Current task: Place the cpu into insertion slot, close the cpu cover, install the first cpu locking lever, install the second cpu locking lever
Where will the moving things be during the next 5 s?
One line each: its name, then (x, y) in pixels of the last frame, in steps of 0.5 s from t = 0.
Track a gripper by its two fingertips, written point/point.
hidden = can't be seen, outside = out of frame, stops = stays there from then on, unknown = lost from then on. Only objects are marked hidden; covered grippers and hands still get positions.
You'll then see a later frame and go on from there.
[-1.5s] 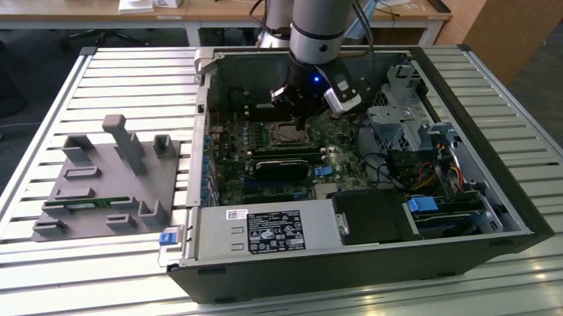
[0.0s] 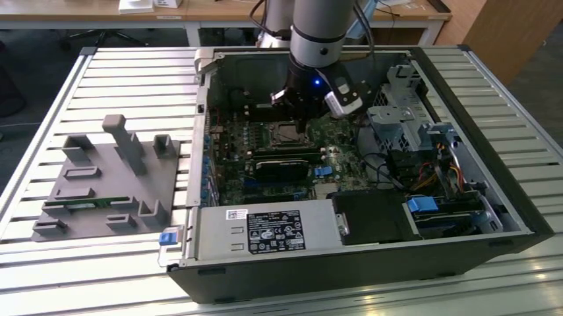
gripper: (300, 133)/(300, 133) (300, 135)/(299, 135) (300, 139)/(300, 139) (300, 140)/(299, 140) (295, 141)/(295, 141) (290, 143)/(289, 143) (285, 145)/(285, 145) (284, 147)/(284, 147) (283, 147)/(283, 147) (282, 149)/(281, 149) (279, 149)/(279, 149)

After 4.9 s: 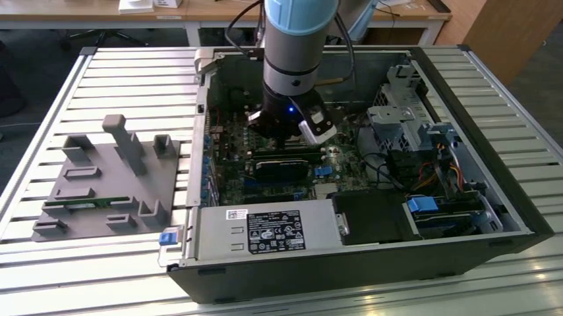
gripper: (280, 149)/(279, 149) (278, 149)/(278, 149) (278, 150)/(277, 150) (277, 152)/(276, 152) (273, 152)/(273, 152) (272, 152)/(272, 152) (272, 151)/(271, 151) (270, 150)/(270, 150) (269, 149)/(269, 149) (268, 149)/(268, 149) (268, 145)/(268, 145)

